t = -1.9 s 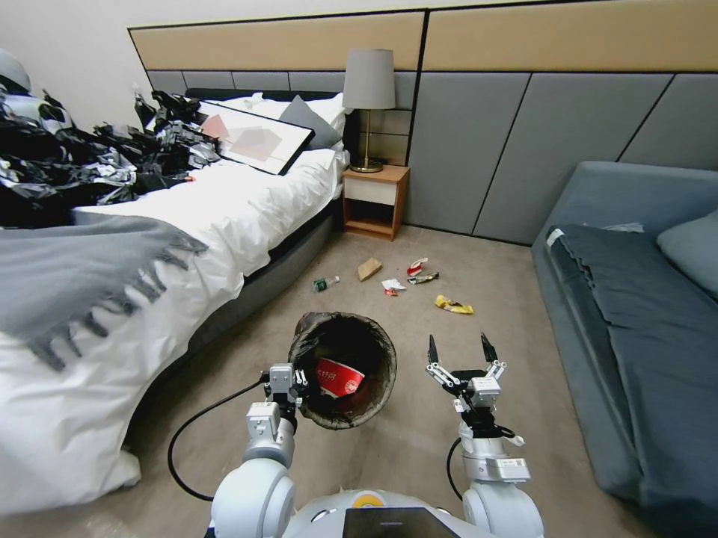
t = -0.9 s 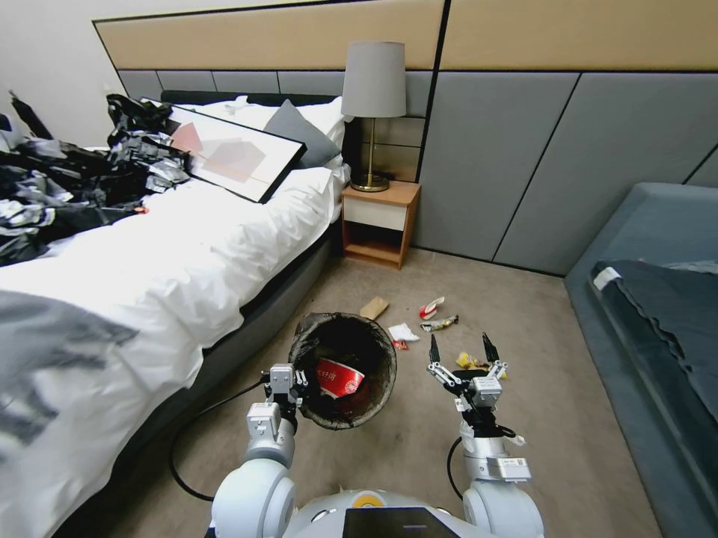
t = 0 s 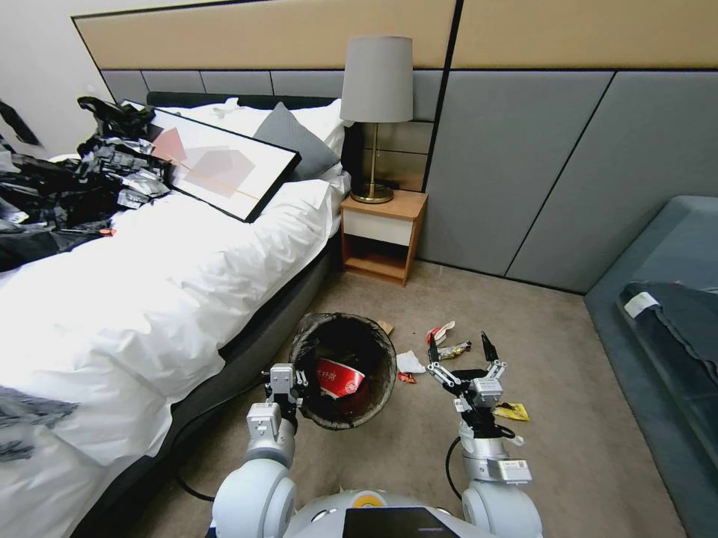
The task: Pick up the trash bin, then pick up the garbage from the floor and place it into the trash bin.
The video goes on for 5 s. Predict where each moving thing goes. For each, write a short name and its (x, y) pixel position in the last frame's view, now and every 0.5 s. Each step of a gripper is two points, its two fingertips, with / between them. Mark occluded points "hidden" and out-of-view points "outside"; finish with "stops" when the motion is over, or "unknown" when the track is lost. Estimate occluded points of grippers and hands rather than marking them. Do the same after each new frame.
robot's right gripper: (479, 333)/(430, 336) (484, 332)/(435, 334) (516, 344)/(471, 341) (530, 372)/(491, 366) (528, 398)/(492, 393) (519, 407)/(489, 415) (509, 389)/(484, 402) (499, 392)/(475, 403) (490, 413)/(479, 418) (488, 418)/(487, 418) (486, 399)/(486, 399)

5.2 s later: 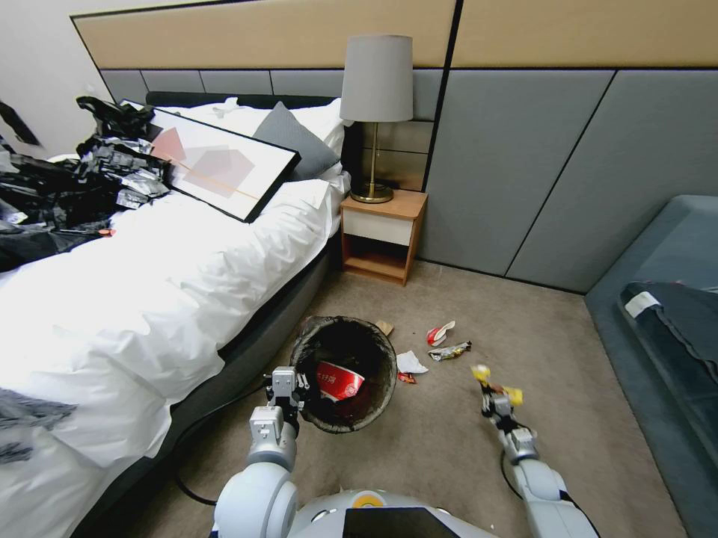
black trash bin: (343, 374) (350, 379) (365, 384) (364, 384) (363, 383) (362, 382) (359, 381) (355, 379) stops
yellow snack wrapper: (496, 387) (449, 317) (352, 355) (355, 365) (355, 373) (347, 382) (343, 395) stops
red paper cup: (339, 381) (346, 386) (359, 392) (358, 391) (358, 390) (358, 388) (355, 385) (352, 384) stops
robot's left gripper: (299, 360)/(300, 360) (309, 364)/(309, 364) (320, 367)/(320, 367) (321, 366)/(322, 366) (319, 365)/(319, 365) (318, 365)/(318, 365) (318, 365)/(318, 365) (313, 363)/(313, 363) stops
robot's right gripper: (479, 380)/(479, 380) (416, 313)/(416, 313) (330, 365)/(330, 365) (327, 383)/(327, 383) (344, 373)/(339, 378) (360, 361)/(339, 381) (368, 358)/(337, 389) (440, 326)/(393, 342) (515, 349)/(463, 346) (532, 353)/(480, 346) (534, 348)/(482, 341)

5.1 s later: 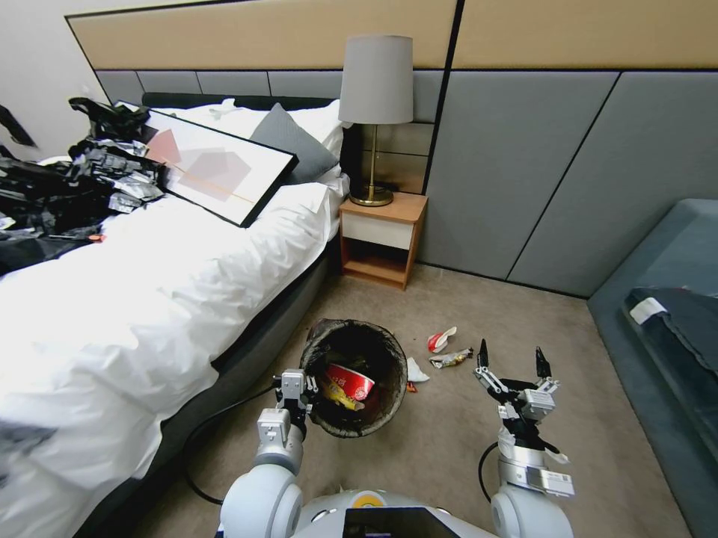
silver and yellow foil wrapper: (452, 359) (459, 378) (463, 391) (464, 394) (464, 395) (464, 395) (465, 395) (466, 395) (469, 396) (471, 397) (471, 378)
crushed red and white paper bowl: (442, 340) (448, 358) (451, 369) stops
robot's right gripper: (534, 348)/(482, 341) (532, 348)/(481, 341) (531, 347)/(480, 341) (519, 350)/(472, 344) (492, 377)/(456, 371) (474, 399)/(443, 392) (475, 402)/(447, 392) (476, 399)/(451, 389) (472, 402)/(460, 397) (469, 400)/(469, 400) (472, 385)/(472, 385)

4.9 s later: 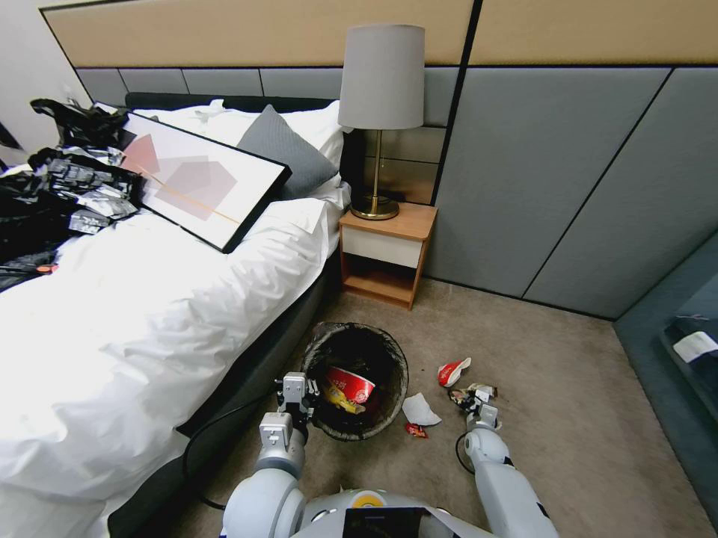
yellow snack wrapper: (343, 399) (349, 402) (353, 405) (356, 406) (357, 405) (356, 404) (354, 403) (352, 402) (350, 402) stops
silver and yellow foil wrapper: (472, 393) (468, 318) (409, 336) (363, 355) (366, 373) (366, 374) (363, 376) (357, 379) (352, 381) stops
robot's right gripper: (470, 393)/(470, 392) (466, 319)/(466, 319) (394, 312)/(394, 312) (359, 356)/(359, 356) (365, 375)/(365, 375) (372, 372)/(364, 379) (382, 366)/(358, 386) (396, 354)/(361, 384) (490, 321)/(437, 331) (528, 357)/(475, 350) (518, 353)/(471, 345)

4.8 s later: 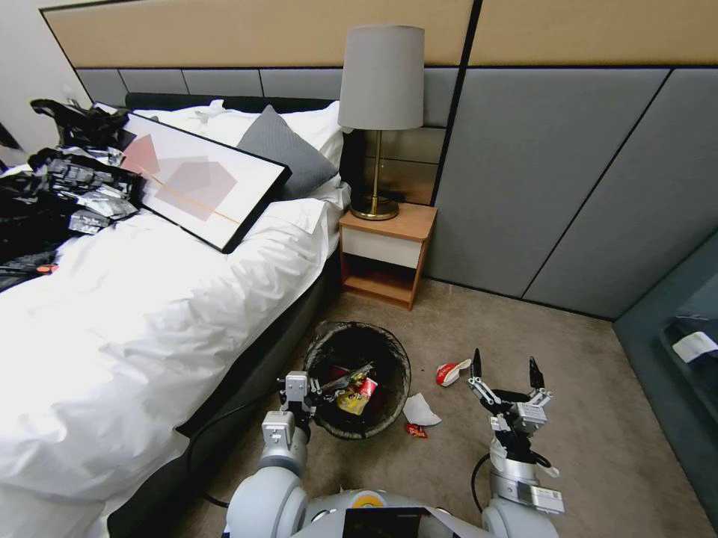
crushed red and white paper bowl: (453, 372) (453, 372) (453, 372) (453, 372) (453, 372) (453, 378) (454, 375) (454, 372) (455, 336) (405, 294) (370, 329)
robot's right gripper: (527, 357)/(476, 350) (489, 352)/(455, 342) (473, 361)/(443, 353) (470, 363)/(443, 353) (475, 375)/(449, 364) (465, 382)/(446, 375) (457, 377)/(451, 375) (456, 373)/(456, 373) (458, 332)/(458, 332) (406, 296)/(406, 297) (356, 343)/(356, 343)

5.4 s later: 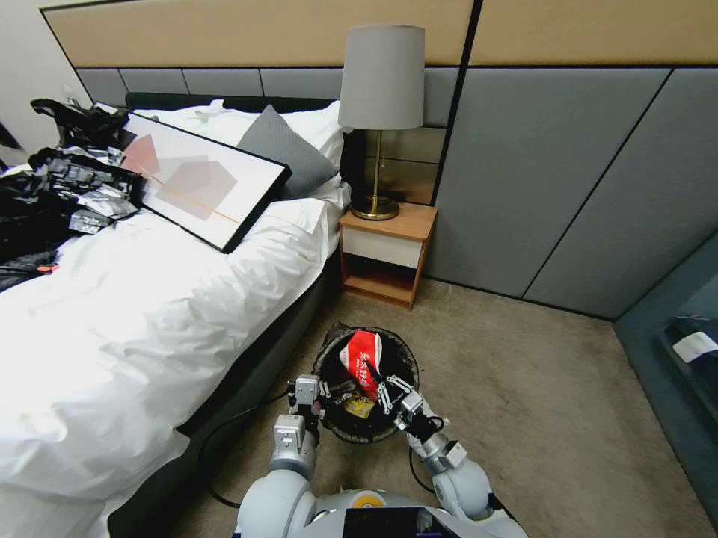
black trash bin: (366, 384) (363, 383) (363, 383) (361, 382) (352, 377) (346, 374) stops
yellow snack wrapper: (357, 405) (355, 403) (355, 403) (353, 402) (343, 398) (338, 394) stops
silver and yellow foil wrapper: (355, 384) (352, 383) (352, 384) (350, 385) (341, 382) (335, 380) stops
crushed red and white paper bowl: (361, 362) (365, 371) (363, 384) (363, 378) (353, 374) (347, 372) stops
robot's left gripper: (321, 367)/(321, 367) (319, 365)/(319, 365) (319, 365)/(319, 365) (320, 365)/(320, 365) (310, 363)/(311, 363) (301, 358)/(302, 358) stops
robot's right gripper: (367, 363)/(367, 363) (371, 372)/(371, 373) (379, 364)/(361, 378) (389, 356)/(355, 385) (470, 313)/(418, 328) (527, 348)/(472, 343) (518, 346)/(465, 341) (473, 345)/(433, 347) (434, 385)/(405, 393) (429, 399)/(402, 408) (429, 398)/(404, 406)

